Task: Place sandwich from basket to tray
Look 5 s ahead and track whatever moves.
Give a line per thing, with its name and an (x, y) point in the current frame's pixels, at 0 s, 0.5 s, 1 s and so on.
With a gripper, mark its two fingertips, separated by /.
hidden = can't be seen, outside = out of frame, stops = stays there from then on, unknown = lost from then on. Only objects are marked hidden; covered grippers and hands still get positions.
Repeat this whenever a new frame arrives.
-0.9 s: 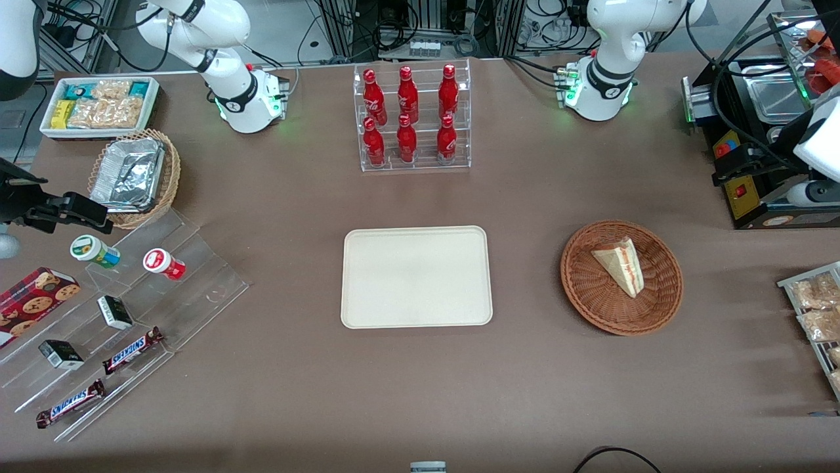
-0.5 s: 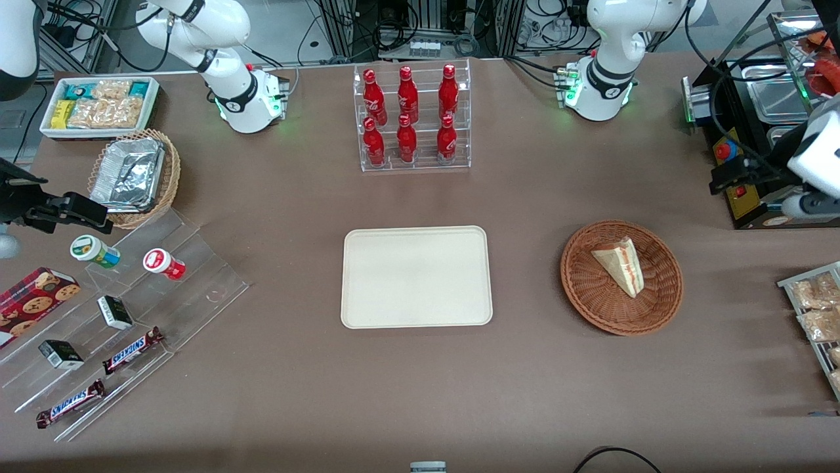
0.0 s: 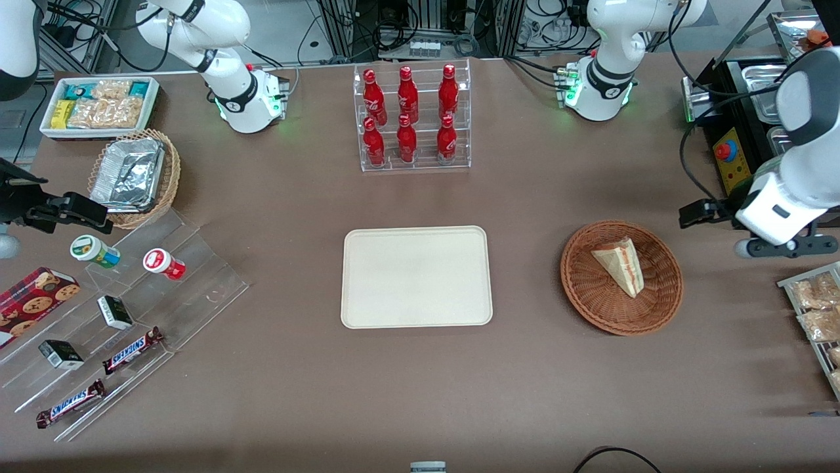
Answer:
triangular sandwich: (621, 265) (621, 265) (621, 265) (621, 265) (621, 265) (621, 265) (622, 265) (628, 255) (585, 251) (527, 259) (468, 267)
gripper: (684, 224)/(731, 221) (658, 251)/(696, 239) (637, 260)/(670, 243) (624, 262)/(655, 245) (616, 270)/(645, 252) (607, 270)/(630, 254) (615, 261)/(625, 255) (627, 245)/(633, 242) (584, 238)/(590, 237) (511, 242)/(517, 242) (457, 251)/(463, 252)

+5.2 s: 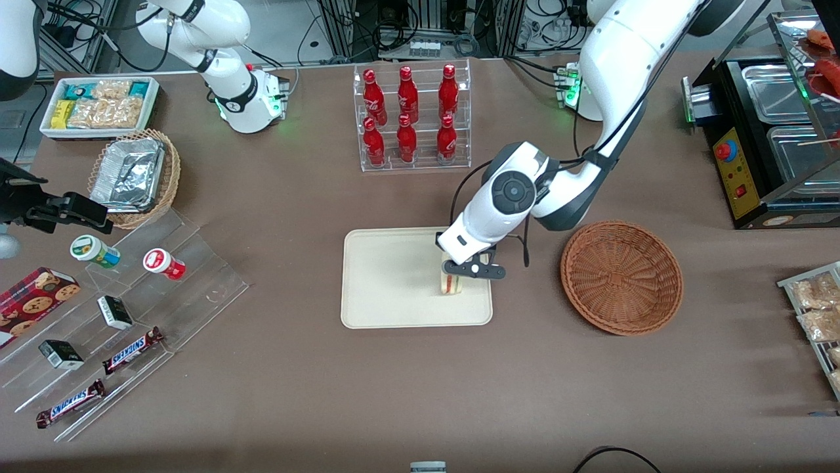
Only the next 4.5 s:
gripper: (452, 254)/(458, 255) (449, 263)/(455, 264) (448, 268)/(454, 269) (441, 268)/(461, 271) (433, 269)/(467, 274) (447, 272)/(485, 276) (504, 284)/(546, 282) (596, 275)/(644, 271) (646, 245)/(696, 239) (685, 213)/(739, 211)

